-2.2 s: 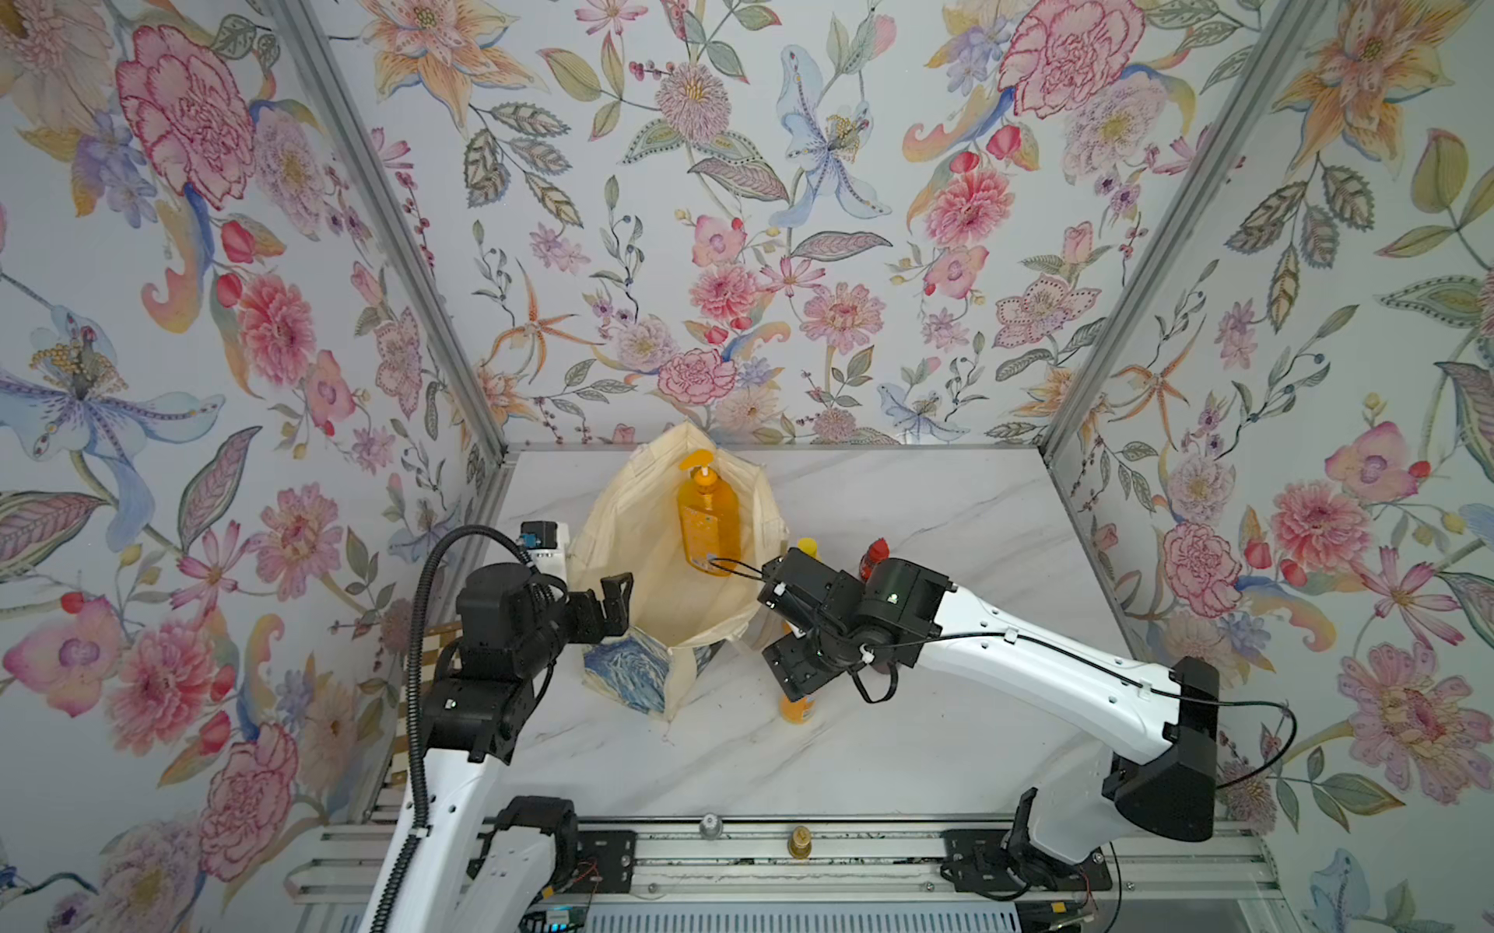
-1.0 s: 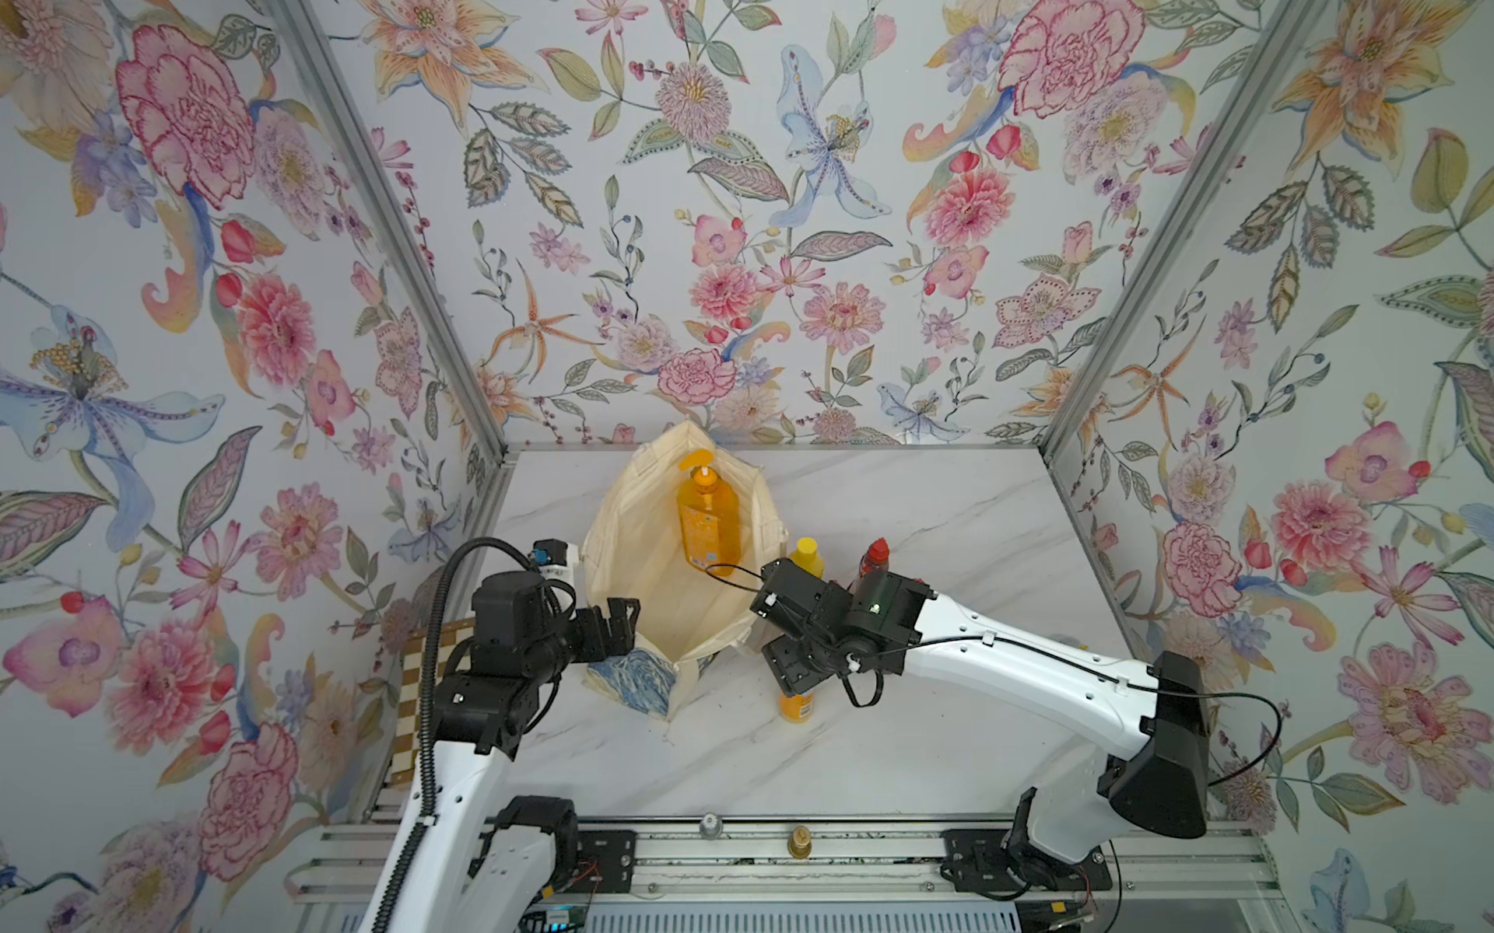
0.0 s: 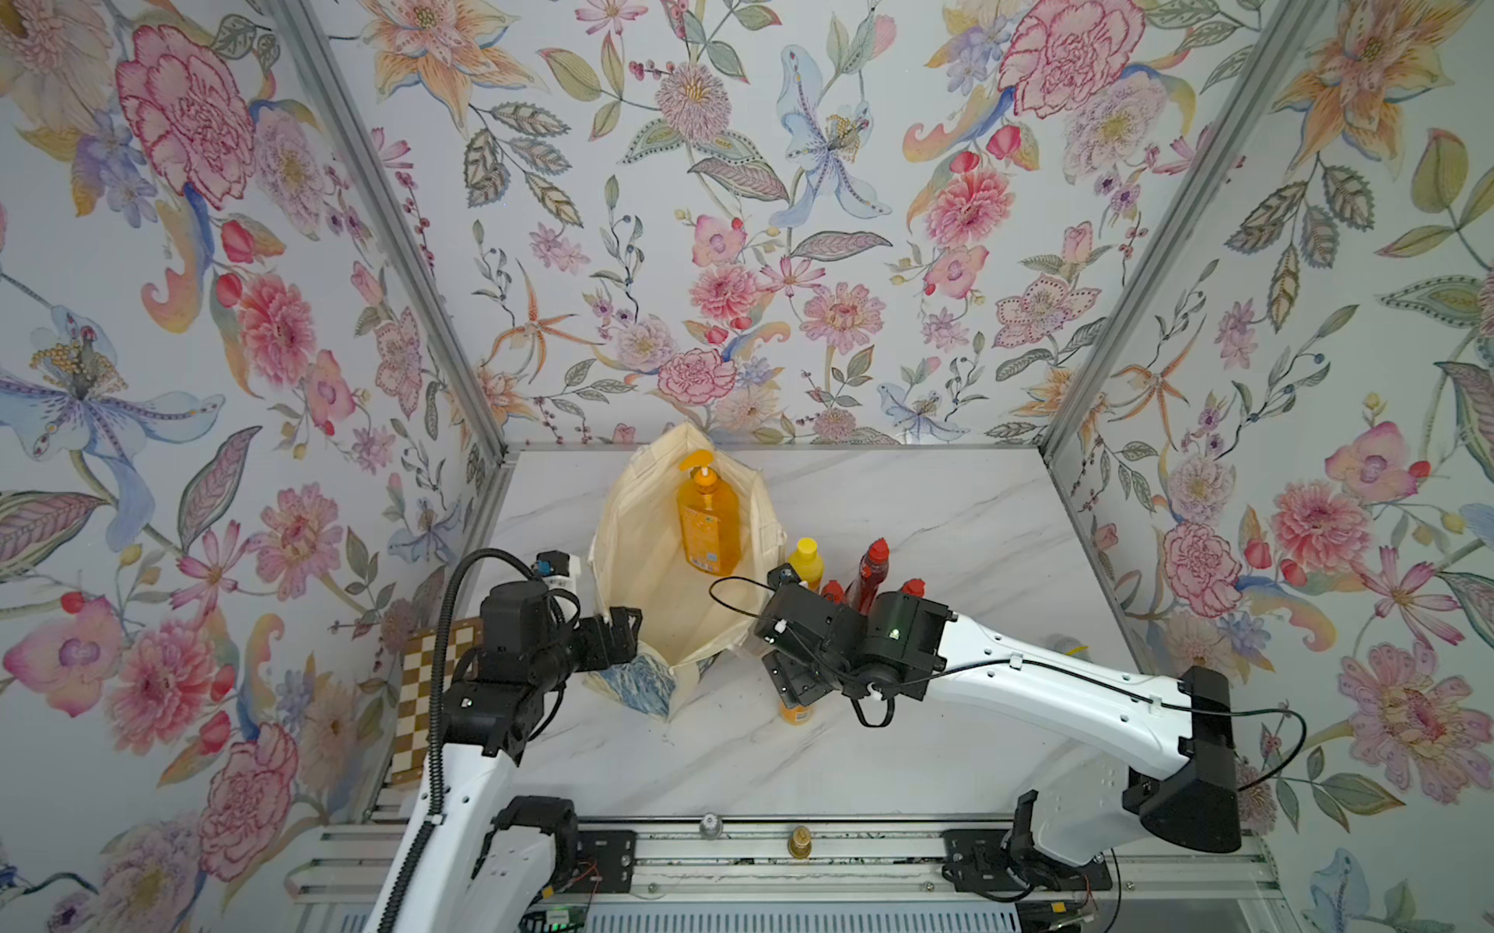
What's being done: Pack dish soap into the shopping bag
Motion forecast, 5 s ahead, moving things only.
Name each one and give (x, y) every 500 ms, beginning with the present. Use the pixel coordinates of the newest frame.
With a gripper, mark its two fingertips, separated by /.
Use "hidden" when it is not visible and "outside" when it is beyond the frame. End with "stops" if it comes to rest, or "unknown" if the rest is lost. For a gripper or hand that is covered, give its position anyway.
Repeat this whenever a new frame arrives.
orange soap bottle with yellow cap: (794, 679) (794, 679) (794, 679) (794, 676) (777, 597) (733, 573) (689, 549) (670, 532) stops
robot's right gripper: (778, 670)/(828, 641) (774, 666)/(819, 642) (780, 658)/(807, 644) (779, 660)/(804, 642) (776, 570)/(804, 550) (733, 504)/(759, 484) (663, 516)/(686, 497) (651, 502)/(674, 486) (646, 513)/(667, 497) (646, 524)/(666, 508) (639, 522)/(659, 506)

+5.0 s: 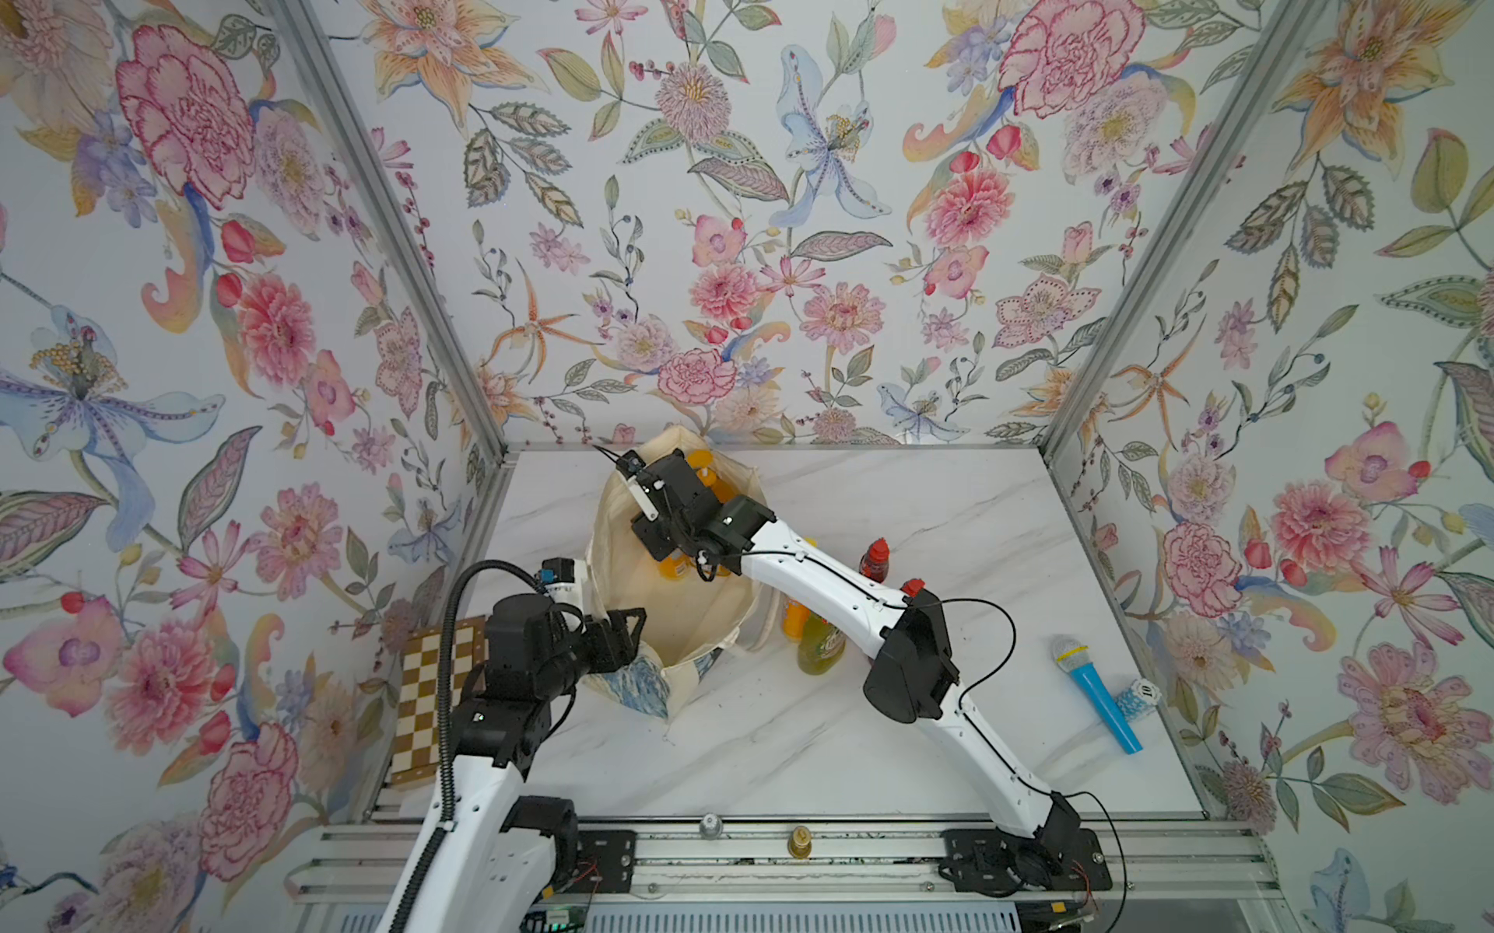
robot's left gripper: (606, 619)/(644, 614) (605, 619)/(646, 614) (604, 619)/(648, 613) (599, 621)/(652, 613) (589, 609)/(645, 601) (562, 583)/(625, 575) (544, 574)/(610, 565) stops
robot's right gripper: (639, 522)/(659, 506) (636, 520)/(661, 500) (629, 515)/(667, 485) (613, 500)/(659, 463) (641, 491)/(705, 450) (743, 520)/(813, 494) (875, 539)/(941, 543) (879, 580)/(939, 588) (886, 586)/(941, 596) (888, 593)/(935, 602) (889, 593)/(924, 601)

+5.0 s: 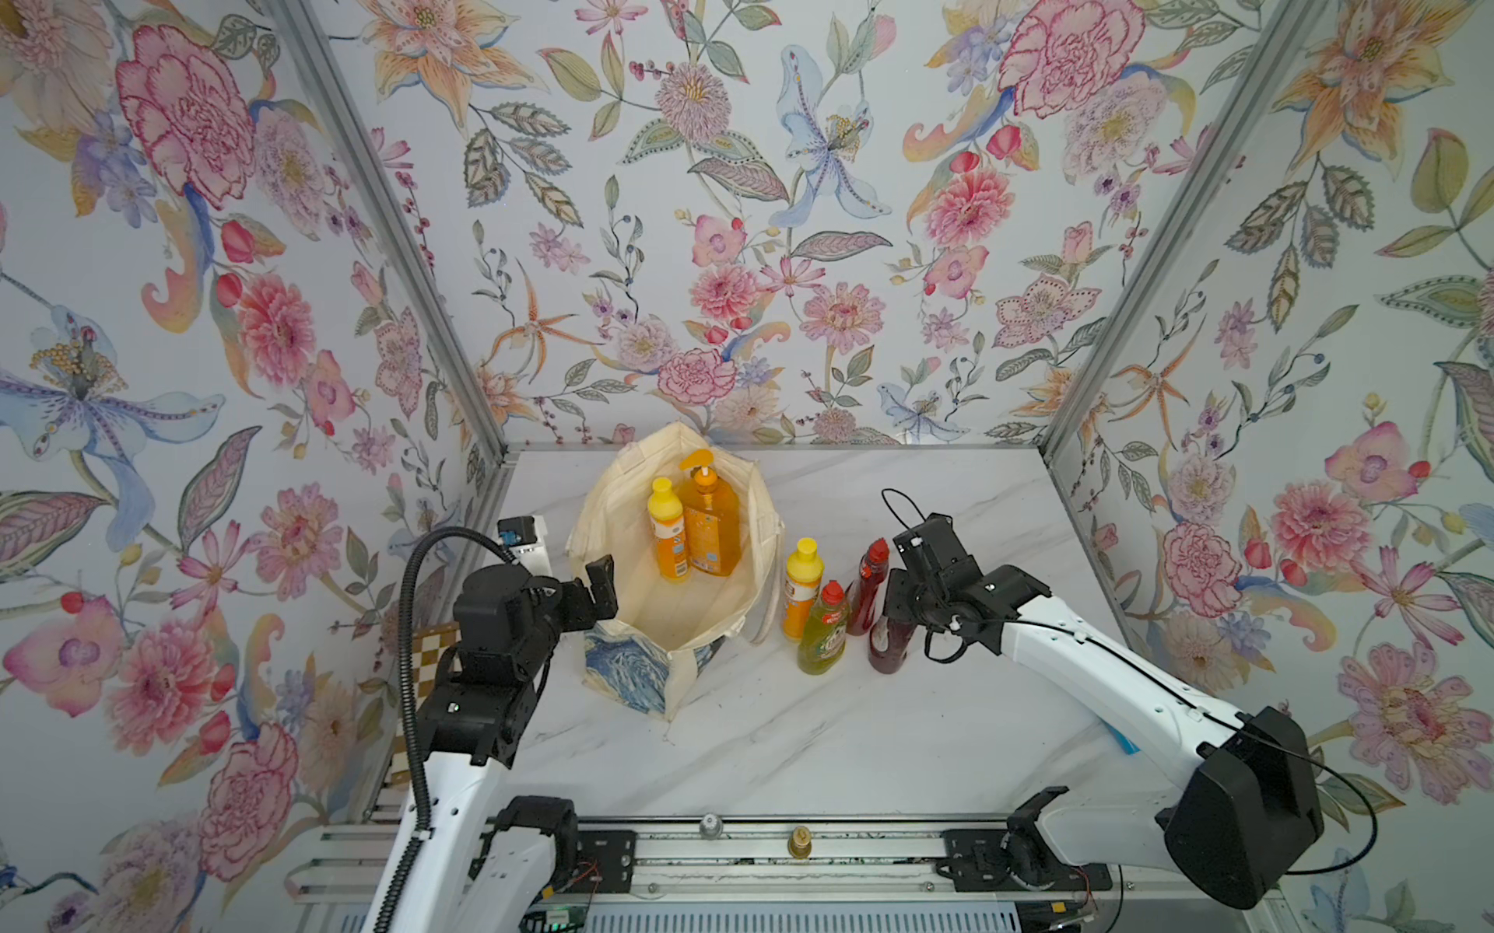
dark red soap bottle: (894, 627) (894, 625) (893, 616) (892, 606) (892, 569) (813, 508) (736, 508) (709, 523) (707, 539) (704, 555) (702, 565)
robot's left gripper: (543, 568)/(610, 559) (544, 567)/(611, 558) (544, 567)/(611, 558) (544, 567)/(611, 558) (552, 573)/(617, 566) (568, 581)/(621, 575) (589, 584)/(620, 581) (594, 588)/(617, 586) (595, 590)/(617, 589) (599, 596)/(617, 594) (603, 599)/(617, 598)
robot's right gripper: (889, 593)/(924, 601) (895, 592)/(918, 597) (895, 603)/(919, 606) (890, 580)/(916, 581) (898, 525)/(927, 525) (816, 461)/(843, 456) (724, 470)/(748, 459) (693, 490)/(714, 475) (701, 493)/(723, 484) (690, 511)/(713, 506) (685, 528)/(707, 523)

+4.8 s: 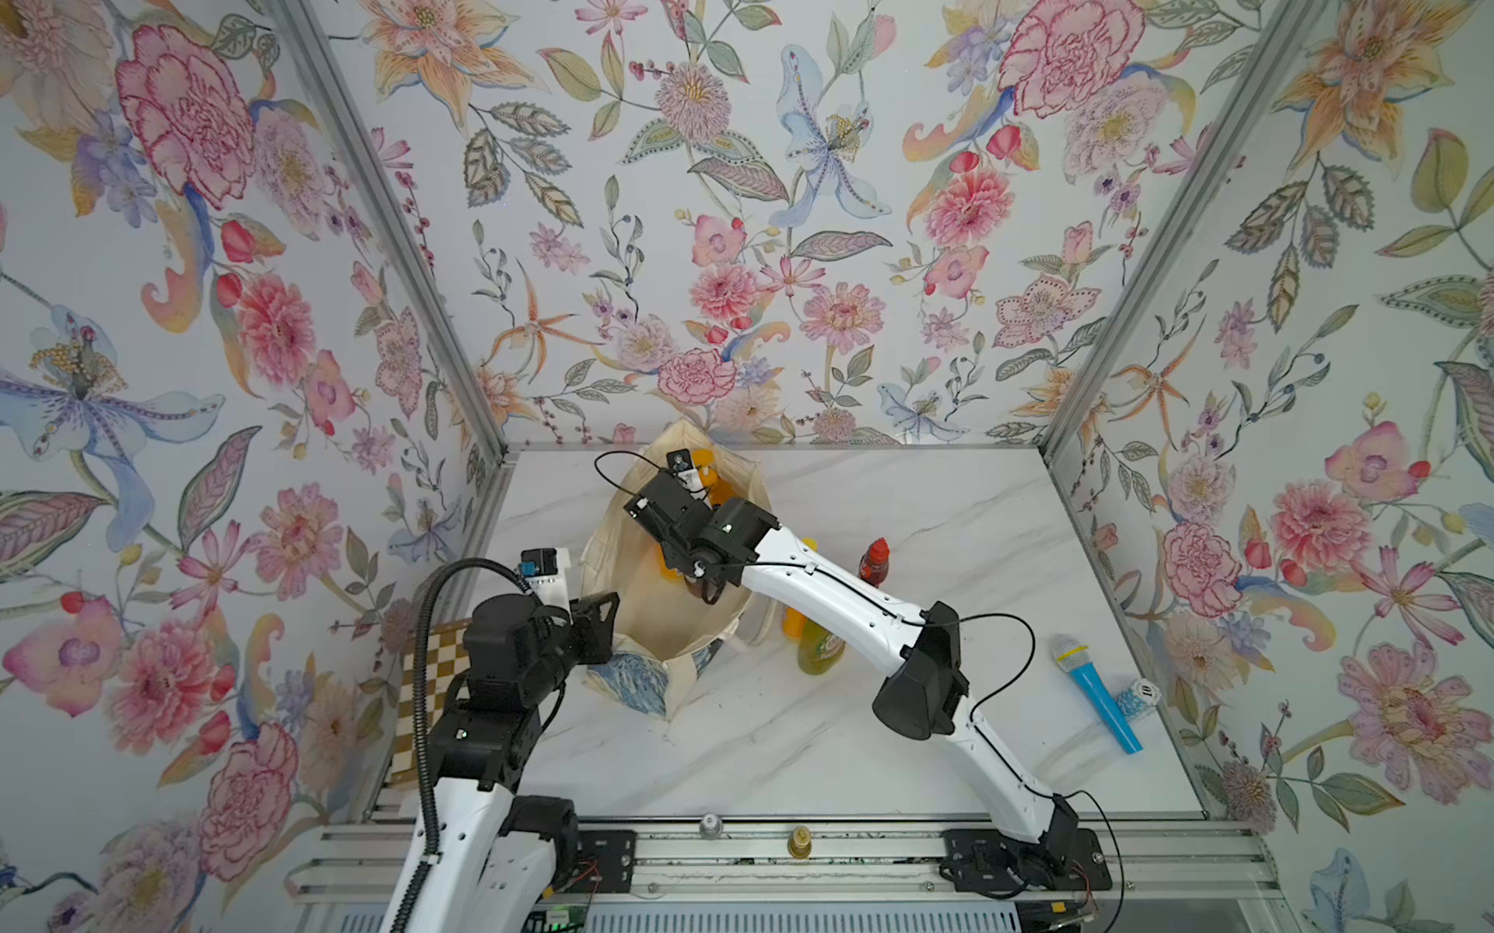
robot's left gripper: (602, 598)/(618, 597) (605, 600)/(615, 600) (607, 602)/(613, 601) (600, 601)/(616, 600) (598, 602)/(618, 600) (598, 601)/(619, 599) (579, 595)/(624, 592) (544, 581)/(611, 575) (511, 571)/(584, 562) (498, 545)/(575, 538) (519, 502)/(590, 503)
robot's right gripper: (685, 524)/(707, 519) (686, 534)/(707, 530) (690, 532)/(711, 530) (689, 529)/(711, 527) (682, 517)/(718, 513) (674, 503)/(722, 497) (660, 481)/(720, 468) (688, 489)/(761, 469) (767, 482)/(844, 470) (814, 492)/(891, 485) (869, 502)/(945, 505)

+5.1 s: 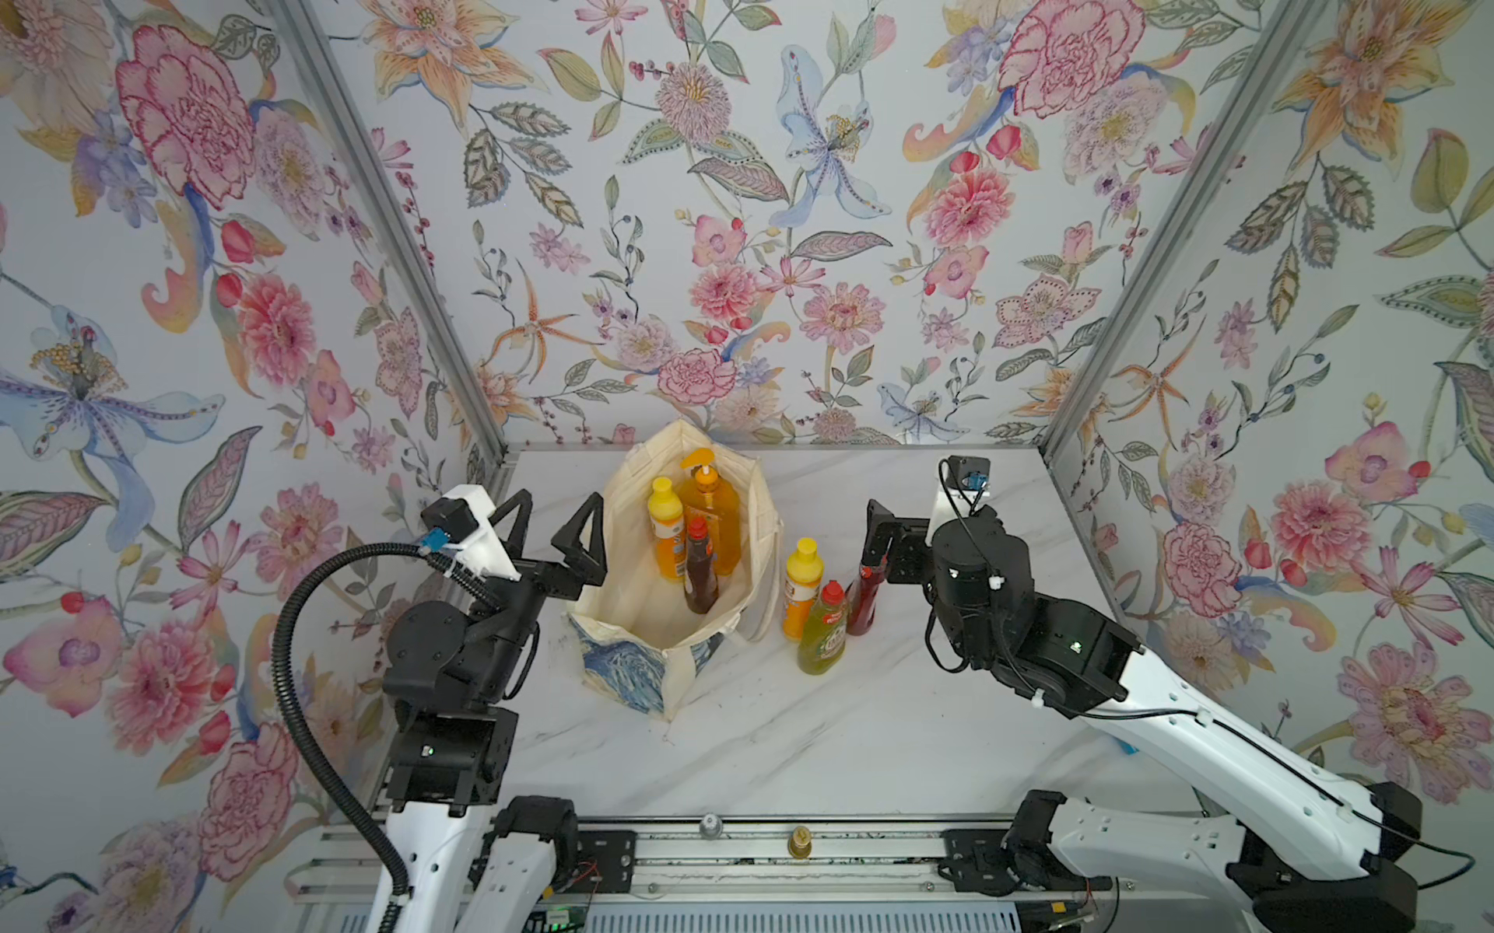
robot's left gripper: (531, 492)/(599, 496) (620, 473)/(677, 496) (728, 472)/(792, 510) (811, 527)/(864, 574) (817, 552)/(867, 602) (805, 574)/(852, 625) (806, 574)/(849, 623) (806, 578)/(847, 620) (819, 585)/(851, 616) (826, 573)/(860, 606) (828, 565)/(863, 595)
robot's right gripper: (871, 505)/(946, 508) (872, 516)/(946, 519) (886, 523)/(958, 532) (908, 532)/(979, 547) (945, 543)/(1016, 565) (950, 552)/(1019, 576) stops

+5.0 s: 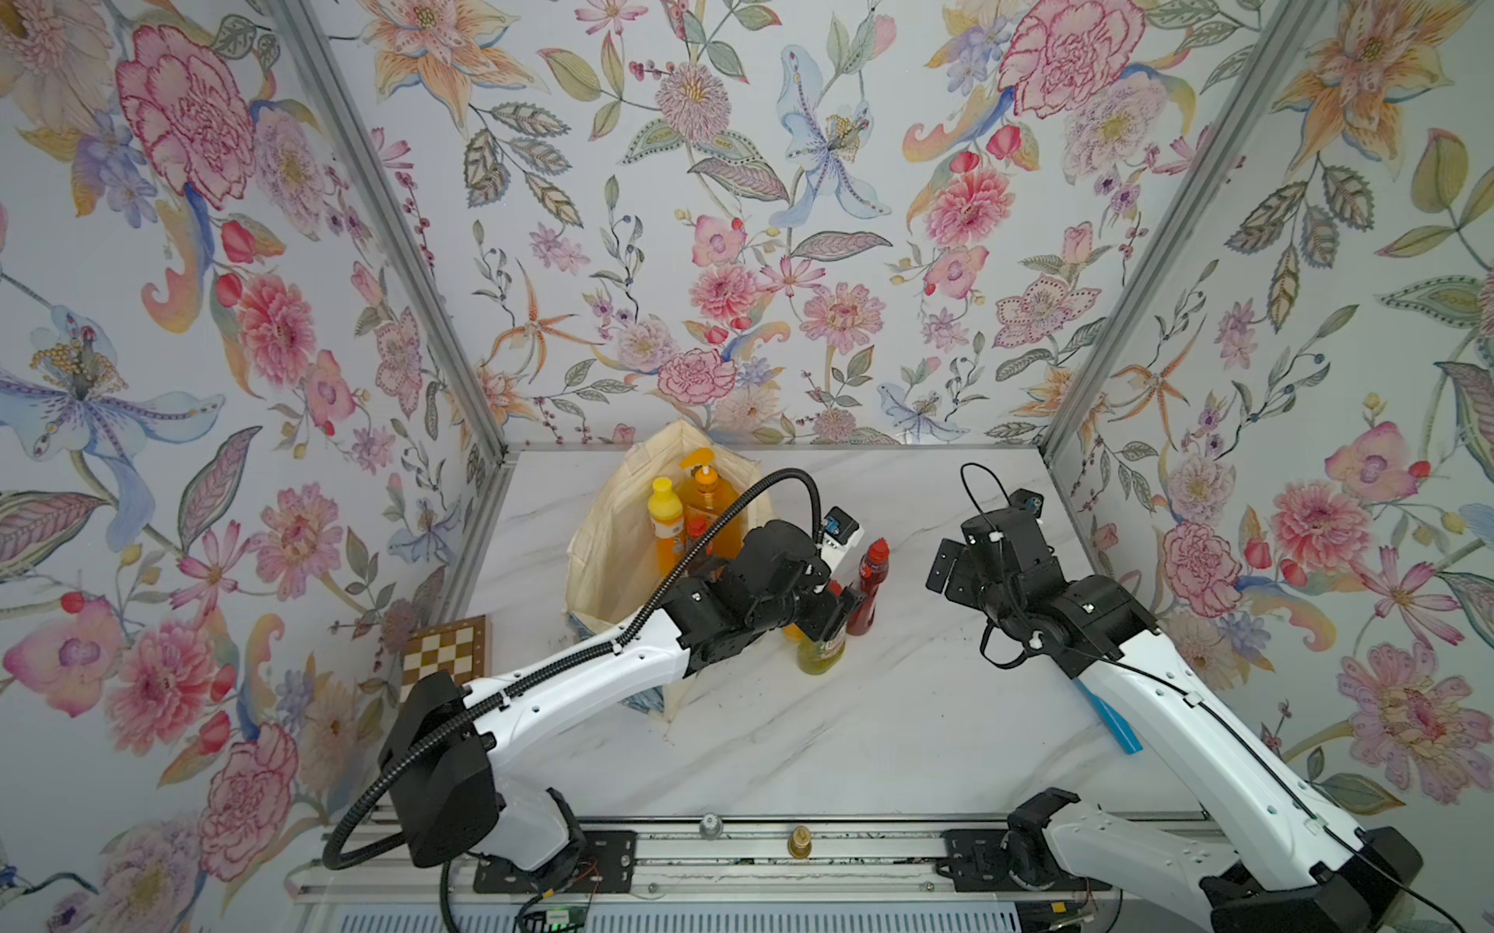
green soap bottle with red cap: (822, 630) (822, 630) (822, 630) (822, 630) (824, 630) (831, 608) (774, 528) hidden hidden hidden hidden
robot's left gripper: (828, 567)/(863, 597) (826, 583)/(857, 611) (830, 593)/(854, 615) (834, 602)/(858, 625) (842, 608)/(857, 623) (843, 581)/(859, 599) (780, 485)/(803, 504) (664, 492)/(687, 505) (630, 525)/(652, 536) (626, 530)/(647, 539) (638, 535)/(658, 544)
robot's right gripper: (942, 558)/(1010, 580) (940, 561)/(1008, 583) (939, 562)/(1007, 584) (936, 564)/(1004, 585) (936, 564)/(1004, 586) (942, 561)/(1010, 583) (941, 557)/(1010, 578) (926, 552)/(995, 568) (821, 519)/(876, 513) (742, 506)/(784, 497) (730, 507)/(760, 500)

